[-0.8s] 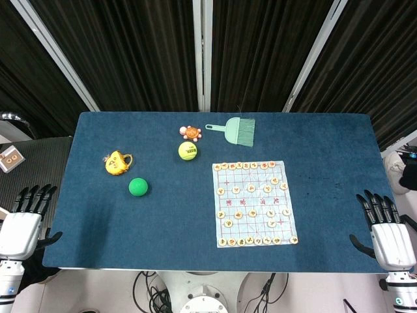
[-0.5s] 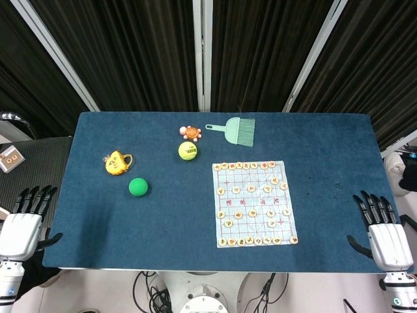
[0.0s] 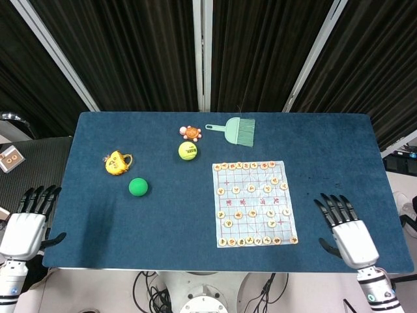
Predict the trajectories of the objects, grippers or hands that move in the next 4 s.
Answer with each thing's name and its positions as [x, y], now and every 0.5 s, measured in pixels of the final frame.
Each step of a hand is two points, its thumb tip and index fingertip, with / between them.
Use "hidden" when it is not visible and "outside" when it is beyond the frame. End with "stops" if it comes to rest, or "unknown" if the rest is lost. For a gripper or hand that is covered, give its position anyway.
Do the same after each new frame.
round wooden Chinese chess piece: [222, 242] [222, 242] [222, 242] [222, 242] [222, 242] [223, 242] [227, 241] [232, 241] [232, 242]
left robot hand: [65, 233]/[61, 188] [56, 240]/[48, 194] [50, 242]/[40, 196] [46, 243]/[35, 197] [44, 245]/[32, 198] stops
right robot hand: [321, 239]/[315, 200] [258, 250]/[243, 224] [239, 248]/[227, 231] [229, 247]/[219, 233] [226, 246]/[218, 234] [226, 246]/[218, 234] [230, 245]/[222, 232] [235, 244]/[228, 232] [235, 246]/[227, 233]

